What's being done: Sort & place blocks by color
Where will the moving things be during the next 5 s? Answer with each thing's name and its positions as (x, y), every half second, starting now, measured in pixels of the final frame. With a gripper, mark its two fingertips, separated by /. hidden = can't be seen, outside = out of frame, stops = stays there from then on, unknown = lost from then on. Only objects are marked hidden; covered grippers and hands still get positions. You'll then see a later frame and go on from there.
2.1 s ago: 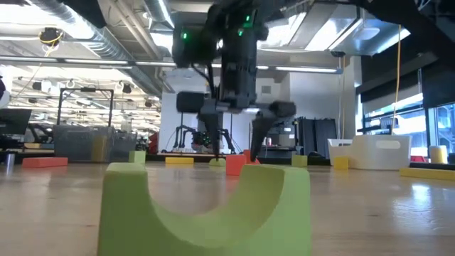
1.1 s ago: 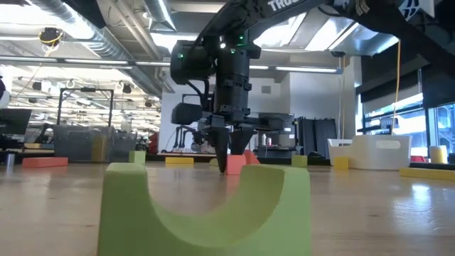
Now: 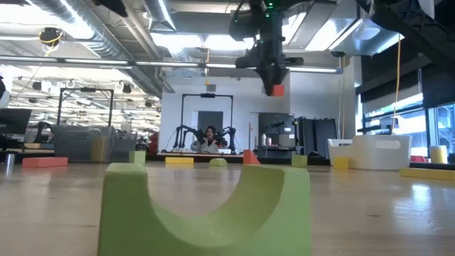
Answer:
red cube block: (277, 90) (319, 94) hidden hidden hidden hidden hidden hidden hidden hidden hidden
robot's left gripper: (128, 15)/(127, 11) (155, 34)/(157, 32) (170, 54)/(172, 51) (173, 55)/(175, 52) (169, 58)/(172, 55) (164, 61)/(168, 58) (165, 61)/(168, 58) stops
robot's right gripper: (270, 95)/(273, 95) (311, 99)/(314, 98) (356, 125)/(358, 124) (359, 142)/(365, 139) (331, 122)/(337, 121) (302, 95)/(304, 97) (297, 93)/(298, 94) (287, 95)/(293, 99) (289, 133)/(298, 133) (294, 152)/(302, 151) (296, 152)/(303, 152)

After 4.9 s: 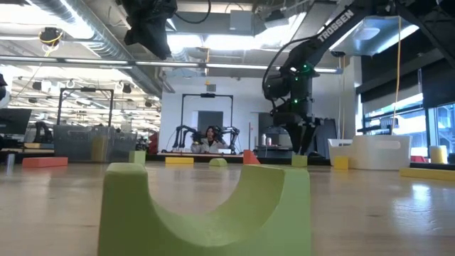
green cube block: (299, 161) (299, 161) (299, 161) (299, 161) (280, 141) (251, 103) (232, 81) (229, 78) stops
robot's right gripper: (296, 152)/(304, 152) (296, 153)/(303, 152) (296, 153)/(304, 153) (302, 171)/(307, 170) (285, 154)/(290, 156) (250, 103)/(251, 109) (231, 79)/(230, 86) stops

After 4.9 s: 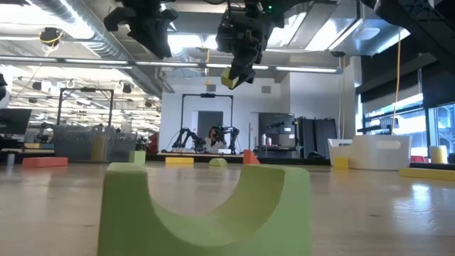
green cube block: (230, 78) (230, 78) (225, 71) (220, 64) (217, 57) (216, 49) (215, 46) (216, 46) (217, 51) (204, 51) (141, 49)
robot's left gripper: (170, 56)/(165, 58) (172, 56)/(163, 59) (172, 55)/(163, 58) (191, 40)/(183, 43) (207, 18)/(201, 19) (214, 25)/(206, 25) (219, 39)/(211, 42) (220, 39)/(213, 43) (224, 49)/(218, 53) (221, 49)/(217, 51) (175, 58)/(169, 56)
robot's right gripper: (232, 79)/(231, 86) (232, 78)/(231, 86) (229, 69)/(227, 77) (220, 63)/(218, 71) (220, 53)/(216, 63) (218, 44)/(214, 55) (218, 45)/(213, 55) (218, 44)/(213, 54) (218, 47)/(213, 57) (219, 45)/(212, 60) (227, 68)/(223, 81)

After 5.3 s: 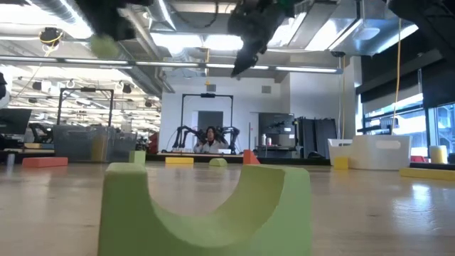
robot's left gripper: (109, 48)/(101, 38) outside outside outside outside (1, 33)/outside (71, 48)/(75, 24) (122, 61)/(129, 48) (142, 54)/(149, 39) stops
robot's right gripper: (236, 65)/(234, 74) (241, 49)/(239, 58) (244, 50)/(241, 59) (244, 50)/(241, 59) (243, 49)/(242, 59) (250, 74)/(249, 78) (252, 108)/(245, 106) (255, 130)/(248, 128) (253, 152)/(244, 148) (255, 163)/(245, 159) (249, 163)/(245, 161)

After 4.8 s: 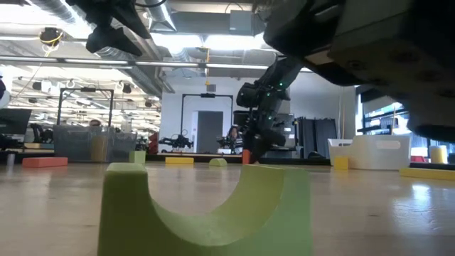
red triangular block: (250, 159) (257, 156) (261, 114) (276, 86) (299, 70) (332, 79) (348, 115) (358, 137) hidden hidden hidden
robot's left gripper: (144, 53)/(151, 39) (144, 52)/(150, 38) (149, 55)/(154, 43) (161, 60)/(166, 50) (164, 60)/(168, 52) (175, 57)/(178, 51) (196, 59)/(198, 51) (198, 58)/(200, 50) (197, 59)/(199, 50) (187, 58)/(189, 49) (143, 82)/(142, 69)
robot's right gripper: (250, 164)/(243, 160) (257, 159)/(252, 159) (260, 117)/(257, 119) (273, 86)/(273, 89) (285, 61)/(288, 64) (330, 82)/(336, 82) (346, 123)/(354, 122) (350, 146)/(358, 145) (342, 143)/(356, 143) (334, 93)/(346, 98) (314, 59)/(315, 72)

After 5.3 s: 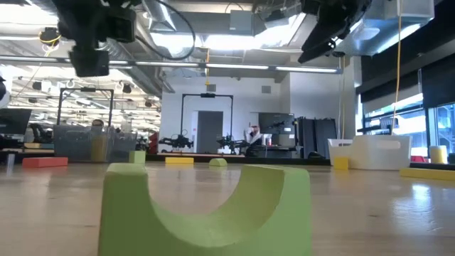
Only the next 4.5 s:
robot's left gripper: (96, 70)/(92, 45) outside outside outside outside outside outside outside outside outside
robot's right gripper: (303, 51)/(299, 62) (307, 38)/(299, 53) (302, 40)/(295, 53) (304, 42)/(295, 53) (304, 42)/(295, 53) (304, 42)/(295, 53) (305, 42)/(295, 52) (305, 42)/(295, 52) (314, 25)/(299, 41) (315, 22)/(300, 39)

